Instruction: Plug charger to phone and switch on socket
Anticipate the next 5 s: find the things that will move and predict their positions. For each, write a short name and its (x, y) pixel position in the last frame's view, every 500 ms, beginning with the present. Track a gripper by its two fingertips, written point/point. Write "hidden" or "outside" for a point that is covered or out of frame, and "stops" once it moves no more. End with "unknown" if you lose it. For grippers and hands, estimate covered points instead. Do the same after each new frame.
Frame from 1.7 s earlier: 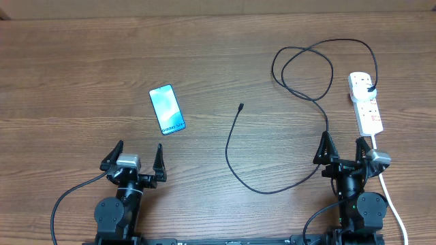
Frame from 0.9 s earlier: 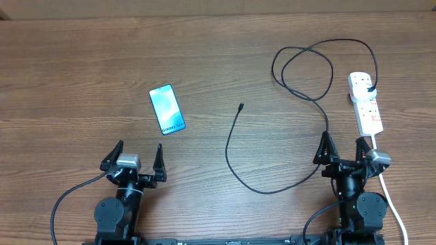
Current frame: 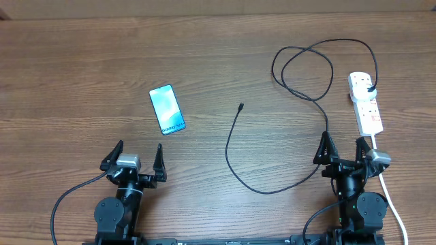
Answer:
robot's left gripper: (123, 143)/(159, 145) (123, 143)/(159, 145) (123, 142)/(159, 145) (123, 140)/(160, 143) (125, 108)/(164, 115) (151, 78)/(183, 82) (184, 96)/(212, 97) (160, 116)/(187, 103) (153, 121)/(181, 110) stops

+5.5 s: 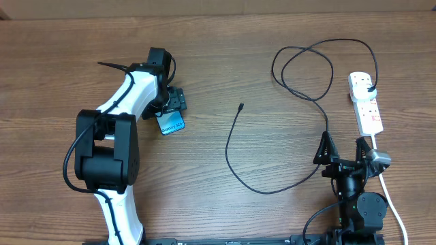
blue-screen smartphone: (167, 110) (166, 112) (166, 114) (166, 109) (170, 104) (183, 105) (198, 105) (211, 106) (214, 106) (216, 107) (219, 106)
robot's left gripper: (154, 115)/(179, 109) (156, 115)/(178, 109) (156, 119)/(178, 113) (155, 113)/(177, 107) (162, 109)/(183, 102) (177, 111)/(197, 101) (192, 114)/(210, 101) (205, 113)/(219, 96) (206, 118)/(220, 98) (210, 117)/(222, 96) (215, 114)/(224, 89)

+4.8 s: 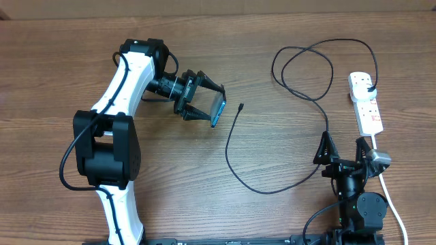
blue-screen smartphone: (218, 107) (219, 105) (221, 103) (222, 101) (222, 101) (222, 101) (220, 103) (216, 106) (210, 110) (204, 111) (196, 113)
robot's left gripper: (213, 115)/(223, 92) (217, 112)/(225, 87) (217, 112)/(225, 87) (217, 112)/(225, 87) (217, 112)/(225, 86) (217, 112)/(225, 86) (216, 114)/(224, 89) (211, 118)/(221, 94) (206, 121)/(217, 98) (202, 122)/(213, 100) (193, 125)/(206, 105)

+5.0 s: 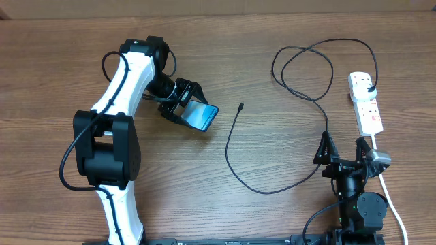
blue-screen smartphone: (196, 113) (191, 110) (183, 111) (182, 108) (181, 105) (187, 107) (202, 111) (214, 114) (216, 116) (222, 117) (225, 118)
robot's left gripper: (193, 125)/(206, 105) (189, 121)/(201, 101) (181, 122)/(193, 102) (174, 119)/(186, 100) (176, 115)/(187, 96) (178, 115)/(190, 96) (199, 121)/(211, 102) (210, 124)/(222, 105) (212, 125)/(224, 106) (221, 126)/(234, 107) (221, 125)/(234, 106)
robot's right gripper: (327, 133)/(359, 139) (327, 133)/(359, 139) (322, 134)/(352, 138) (306, 139)/(332, 137) (295, 114)/(318, 112) (276, 91)/(288, 95) (256, 99)/(268, 107) (241, 107)/(253, 116) (234, 113)/(245, 119) (233, 116)/(242, 121) (232, 118)/(236, 120)

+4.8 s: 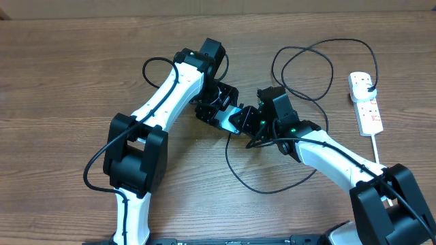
blue-screen smartphone: (224, 117) (227, 120) (238, 108) (252, 90) (267, 65) (269, 63) (272, 58) (271, 56) (271, 56) (273, 58) (266, 67)
robot's left gripper: (221, 126)/(234, 107) (223, 124)/(234, 105) (227, 117)/(231, 111) (237, 84)/(242, 78) (250, 70)/(254, 62) (252, 59)/(255, 52) (254, 49)/(256, 44) (258, 46)/(260, 41) (263, 47)/(265, 43) (265, 45)/(266, 44) (267, 49)/(267, 49)
robot's right gripper: (232, 119)/(238, 123) (234, 120)/(234, 120) (237, 117)/(237, 117) (261, 92)/(262, 92) (272, 72)/(272, 72) (274, 70)/(274, 70) (275, 68)/(275, 68) (276, 65)/(276, 65) (273, 66)/(273, 66) (272, 66)/(271, 71) (265, 67)/(264, 85)

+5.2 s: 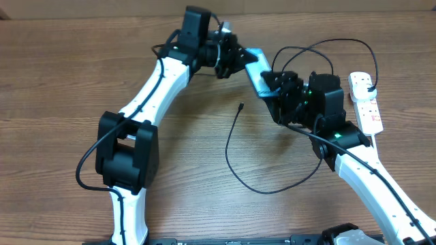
blue-screen smartphone: (261, 73) (236, 95) (224, 105) (220, 102) (213, 96) (208, 92) (207, 93) (206, 93) (215, 88) (223, 84) (227, 84)
robot's left gripper: (252, 61)/(253, 60) (226, 88)/(226, 87) (225, 91)/(225, 91) (218, 88)/(218, 87) (210, 82)/(210, 81) (201, 80)/(201, 79) (201, 80)/(201, 80) (201, 81)/(201, 81) (209, 79)/(209, 79) (224, 68)/(224, 68) (229, 68)/(229, 68)
robot's right gripper: (263, 78)/(267, 100) (257, 108)/(279, 124) (257, 115)/(276, 126) (247, 93)/(264, 101) (241, 107)/(252, 113) (233, 112)/(242, 116) (232, 112)/(240, 116) (234, 114)/(234, 114) (239, 96)/(239, 96) (248, 105)/(248, 105) (235, 124)/(235, 124)

